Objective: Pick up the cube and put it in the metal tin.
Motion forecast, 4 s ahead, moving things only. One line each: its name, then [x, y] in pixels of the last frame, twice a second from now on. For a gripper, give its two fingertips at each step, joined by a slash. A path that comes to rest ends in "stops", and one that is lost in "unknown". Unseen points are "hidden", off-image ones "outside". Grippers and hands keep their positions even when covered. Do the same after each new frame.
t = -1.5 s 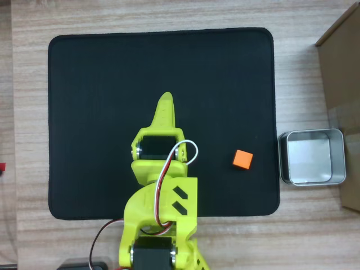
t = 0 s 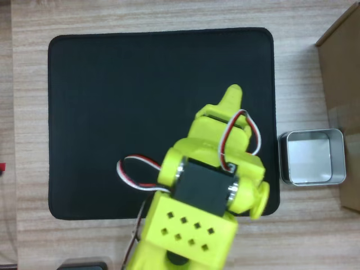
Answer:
orange cube: hidden hidden hidden hidden hidden [282, 133] [324, 146] [322, 144] [318, 142]
gripper: [214, 143]/[236, 93] [238, 178]/[246, 116] [245, 178]/[249, 139] [244, 179]/[245, 163] [245, 164]/[247, 155] [275, 138]/[280, 130] [339, 154]/[346, 146] [329, 163]/[344, 137] [295, 89]/[314, 65]

